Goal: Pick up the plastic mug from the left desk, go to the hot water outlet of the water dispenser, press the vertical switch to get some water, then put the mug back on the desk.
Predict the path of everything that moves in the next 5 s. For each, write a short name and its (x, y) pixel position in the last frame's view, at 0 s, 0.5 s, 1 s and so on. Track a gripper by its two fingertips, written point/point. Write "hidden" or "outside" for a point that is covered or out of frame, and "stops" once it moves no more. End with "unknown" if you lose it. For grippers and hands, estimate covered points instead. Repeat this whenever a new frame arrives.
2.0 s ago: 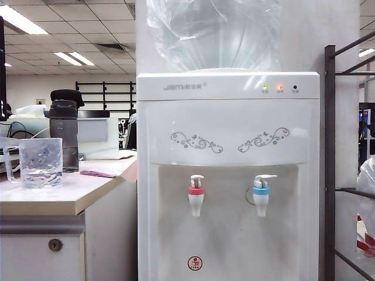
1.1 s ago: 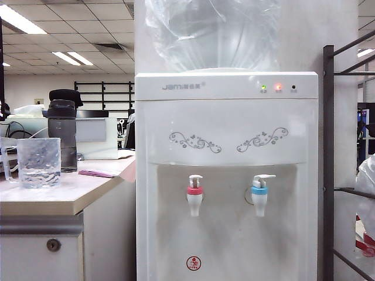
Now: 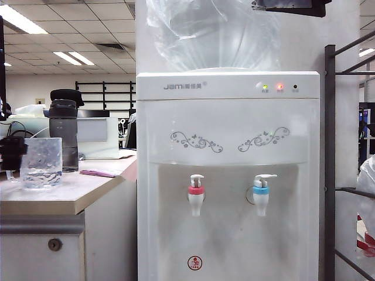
clear plastic mug: (37, 163) (32, 160) (52, 89) (117, 132) (140, 189) (164, 237) (188, 245) (194, 244) (199, 241) (198, 239) (196, 237)
robot's left gripper: outside/(14, 156) (5, 154)/(6, 154) (18, 85)/(19, 85) (84, 127)/(85, 127) (106, 181)/(107, 181) (123, 233)/(124, 233) (156, 236)/(157, 236) (159, 245)/(160, 245) (165, 233)/(166, 232) (165, 229)/(166, 229) (160, 225)/(162, 225)
robot's right gripper: outside/(255, 6) outside/(256, 6) outside outside outside (299, 3)/(299, 4) (271, 20)/(272, 21) (267, 17)/(267, 17) (253, 58)/(253, 58) (228, 116)/(228, 116) (213, 138)/(214, 138)

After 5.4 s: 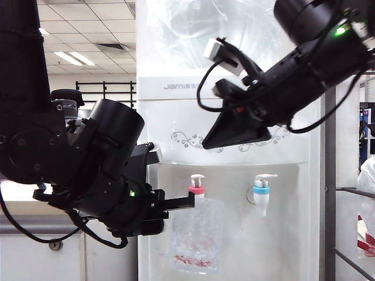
robot's right gripper: (204, 143)/(205, 143) (200, 159)/(201, 159) (198, 168)/(199, 168) (201, 165)/(201, 165) (201, 189)/(201, 189) (199, 164)/(200, 164) (194, 156)/(195, 156) (192, 167)/(193, 167) (198, 177)/(199, 177) (198, 182)/(198, 182) (198, 186)/(198, 186)

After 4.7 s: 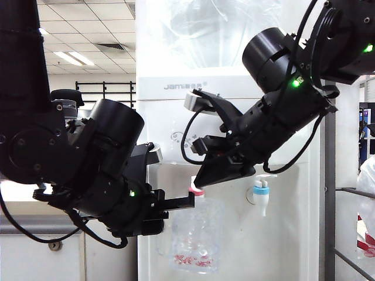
robot's right gripper: (198, 185)/(198, 185) (198, 186)/(198, 186) (197, 186)/(198, 186) (198, 186)/(198, 186) (198, 186)/(198, 186) (198, 186)/(198, 186) (198, 186)/(198, 186) (198, 186)/(198, 186) (198, 176)/(198, 176) (213, 67)/(214, 67) outside

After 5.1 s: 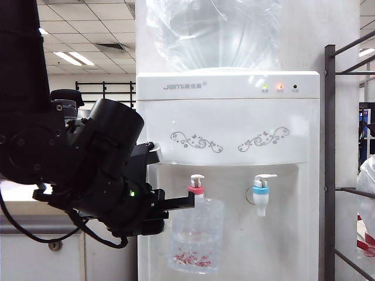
clear plastic mug: (194, 235) (197, 247) (219, 193) (163, 100) (45, 42) (28, 93) (45, 143) (51, 160) stops
robot's left gripper: (161, 225)/(162, 225) (164, 236)/(165, 236) (184, 190)/(185, 190) (156, 53)/(157, 52) (9, 31)/(10, 31) outside (24, 138)/(25, 138) (27, 159)/(28, 159) (4, 153)/(27, 150) outside outside
robot's right gripper: outside outside outside outside outside outside (211, 26)/(211, 26) (153, 39)/(153, 39) (160, 19)/(160, 19) outside outside

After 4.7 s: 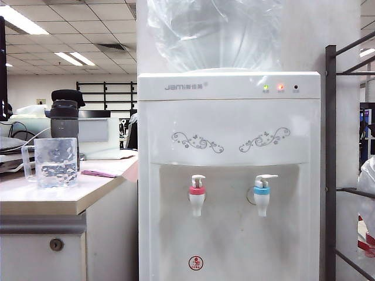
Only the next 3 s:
robot's right gripper: outside outside (332, 114)/(333, 114) outside outside outside outside

